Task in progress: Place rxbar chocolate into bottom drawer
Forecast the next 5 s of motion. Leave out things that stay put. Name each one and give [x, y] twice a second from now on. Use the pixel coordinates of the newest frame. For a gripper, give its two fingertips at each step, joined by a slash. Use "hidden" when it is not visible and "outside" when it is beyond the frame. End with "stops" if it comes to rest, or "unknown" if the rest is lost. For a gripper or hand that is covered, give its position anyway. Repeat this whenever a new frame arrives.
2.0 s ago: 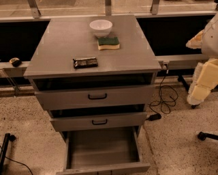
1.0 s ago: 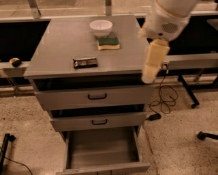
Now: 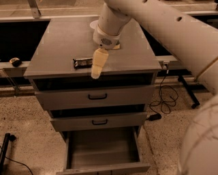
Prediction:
black rxbar chocolate bar: [85, 63] [85, 63] [85, 63] [85, 63] [85, 63] [85, 64] [84, 64] [88, 64] [94, 66] [99, 70] [105, 90]
robot gripper with yellow fingers: [95, 77]/[95, 46] [90, 75]/[91, 49] [85, 70]/[87, 55] [85, 69]/[86, 56] [84, 68]/[86, 58] [84, 68]/[85, 59] [84, 67]/[85, 59] [88, 68]/[89, 57] [94, 71]/[95, 58] [98, 76]/[100, 63] [103, 95]/[106, 83]

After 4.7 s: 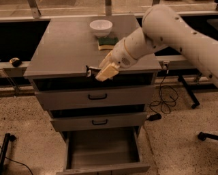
black rxbar chocolate bar: [99, 73] [107, 98] [111, 107] [115, 112] [121, 126] [121, 123] [122, 120] [128, 116] [127, 120] [124, 128] [124, 137]
robot gripper with yellow fingers: [98, 79]/[100, 66] [105, 102]/[109, 91] [109, 111]/[113, 100] [112, 116]/[117, 105] [117, 129]/[123, 118] [118, 126]/[123, 116] [119, 123]/[124, 113] [125, 119]/[130, 111] [123, 124]/[128, 115] [121, 132]/[124, 122] [122, 142]/[123, 132]

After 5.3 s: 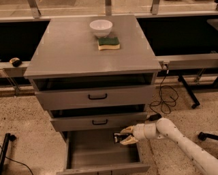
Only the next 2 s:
black rxbar chocolate bar: [123, 138] [116, 144] [111, 149] [108, 151] [108, 150]
robot gripper with yellow fingers: [121, 143]/[122, 132] [115, 149]/[115, 139] [111, 153]/[111, 144] [108, 155]/[108, 146] [107, 154]/[107, 145]

